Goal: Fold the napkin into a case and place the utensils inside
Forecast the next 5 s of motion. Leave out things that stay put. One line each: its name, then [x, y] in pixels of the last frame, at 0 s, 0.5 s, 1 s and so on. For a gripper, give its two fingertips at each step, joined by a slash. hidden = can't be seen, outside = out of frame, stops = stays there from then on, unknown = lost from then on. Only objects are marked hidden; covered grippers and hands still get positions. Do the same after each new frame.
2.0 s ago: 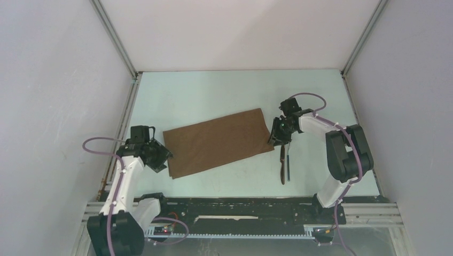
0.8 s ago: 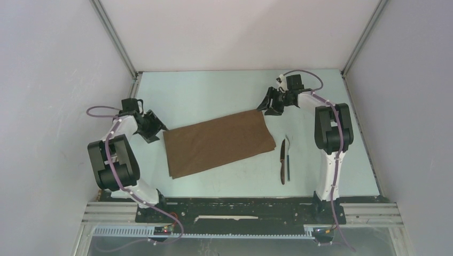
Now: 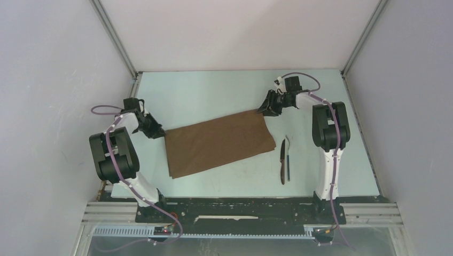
robot's left gripper: [165, 134]/[166, 133] [164, 131]/[164, 131] [163, 132]/[163, 132] [162, 133]/[162, 133] [152, 133]/[158, 127] [169, 137]/[176, 128] [164, 138]/[173, 128] [171, 125]/[177, 112] [164, 123]/[168, 110] [157, 119]/[164, 106] [172, 126]/[178, 113]
robot's right gripper: [258, 112]/[262, 114] [259, 109]/[259, 109] [259, 110]/[259, 110] [258, 107]/[258, 107] [261, 107]/[267, 110] [255, 117]/[264, 122] [254, 137]/[265, 143] [227, 104]/[234, 112] [240, 98]/[246, 107] [246, 97]/[254, 106] [217, 108]/[225, 115]

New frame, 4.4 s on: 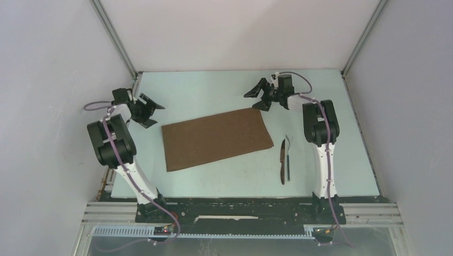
robot's left gripper: [157, 121]/[164, 108] [173, 127]/[180, 114] [169, 126]/[174, 113] [167, 117]/[175, 105] [209, 113]/[215, 102] [188, 116]/[192, 104] [182, 106]/[192, 97] [185, 135]/[198, 129] [182, 135]/[195, 130] stops
robot's right gripper: [246, 96]/[253, 105] [223, 104]/[231, 111] [221, 105]/[229, 113] [238, 95]/[247, 103] [229, 104]/[237, 111] [244, 103]/[251, 112] [258, 117]/[273, 120] [257, 126]/[273, 125] [255, 131]/[270, 129] [260, 133]/[269, 131] [261, 132]/[261, 132]

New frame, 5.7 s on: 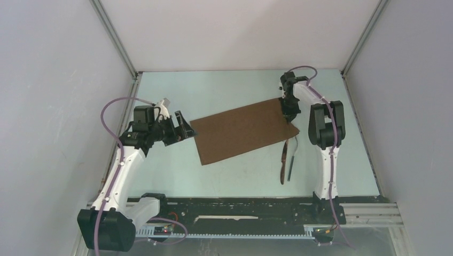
brown cloth napkin: [243, 131] [230, 136] [223, 136] [221, 136] [219, 136] [219, 136] [219, 136] [222, 135] [222, 134] [221, 134] [218, 131]
robot's left gripper: [183, 138]/[196, 133] [184, 139]/[197, 134] [184, 138]/[197, 133] [182, 138]/[195, 133] [182, 139]/[195, 134] [180, 138]/[193, 132] [198, 140]/[208, 132] [200, 132]/[210, 124] [191, 118]/[205, 113] [187, 128]/[198, 125] [183, 129]/[192, 128]
robot's right gripper: [288, 123]/[288, 123] [249, 127]/[249, 127] [215, 143]/[215, 143] [207, 146]/[207, 146] [205, 145]/[205, 145] [200, 146]/[208, 146] [222, 147]/[230, 150] [245, 142]/[252, 146] [249, 145]/[257, 149] [247, 140]/[251, 143] [249, 138]/[251, 139]

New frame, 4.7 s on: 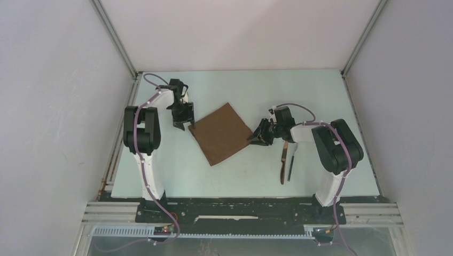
brown cloth napkin: [221, 134] [216, 128] [217, 125] [217, 125] [217, 127] [217, 127] [217, 127] [217, 127] [217, 127] [219, 132] [224, 140]
robot's left gripper: [185, 129]/[194, 127] [180, 129]/[192, 125] [182, 132]/[191, 126] [187, 140]/[190, 138] [186, 142]/[189, 140] [188, 140]/[188, 140] [187, 138]/[187, 138] [180, 140]/[188, 135] [185, 139]/[188, 138] [196, 150]/[196, 150] [204, 158]/[209, 152]
robot's right gripper: [248, 140]/[251, 142] [246, 122]/[248, 123] [248, 122]/[255, 125] [244, 136]/[251, 138] [245, 140]/[252, 142] [245, 140]/[251, 142] [244, 140]/[250, 142] [238, 142]/[246, 144] [240, 142]/[247, 145] [243, 140]/[250, 142] [229, 143]/[237, 145]

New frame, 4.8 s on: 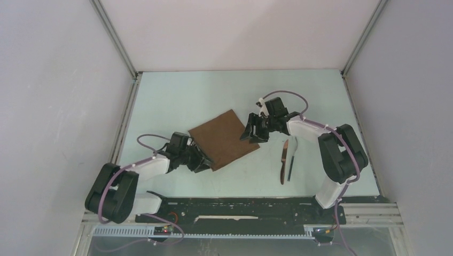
robot's left gripper: [209, 166]/[213, 162] [201, 130]/[201, 130] [203, 131]/[203, 131] [195, 134]/[196, 133] [195, 136]/[195, 136] [190, 136]/[191, 134] [192, 139]/[198, 133] [191, 146]/[202, 140] stops
robot's right gripper: [240, 140]/[248, 142] [212, 153]/[214, 154] [208, 162]/[209, 162] [205, 168]/[207, 168] [206, 167]/[210, 168] [206, 165]/[211, 166] [207, 170]/[214, 170] [250, 134]/[257, 137] [252, 144]/[258, 147] [252, 143]/[257, 146] [253, 143]/[255, 144]

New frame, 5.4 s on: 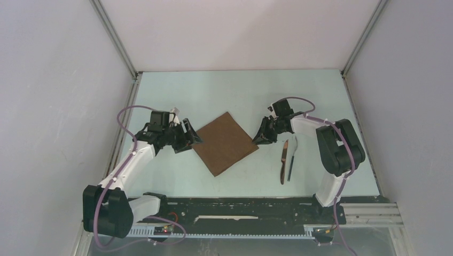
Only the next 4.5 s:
robot's left gripper: [192, 147]/[202, 141] [192, 147]/[202, 141] [190, 146]/[201, 140] [187, 148]/[198, 141] [186, 147]/[196, 140] [185, 147]/[195, 140] [185, 149]/[195, 142] [185, 149]/[195, 142] [195, 144]/[199, 141] [200, 136]/[200, 136]
robot's right gripper: [253, 142]/[255, 143] [253, 143]/[254, 144] [246, 144]/[246, 144] [216, 142]/[216, 142] [201, 140]/[201, 140] [196, 136]/[196, 136] [193, 136]/[193, 136] [189, 137]/[191, 137] [205, 116]/[209, 119] [215, 113]/[219, 116]

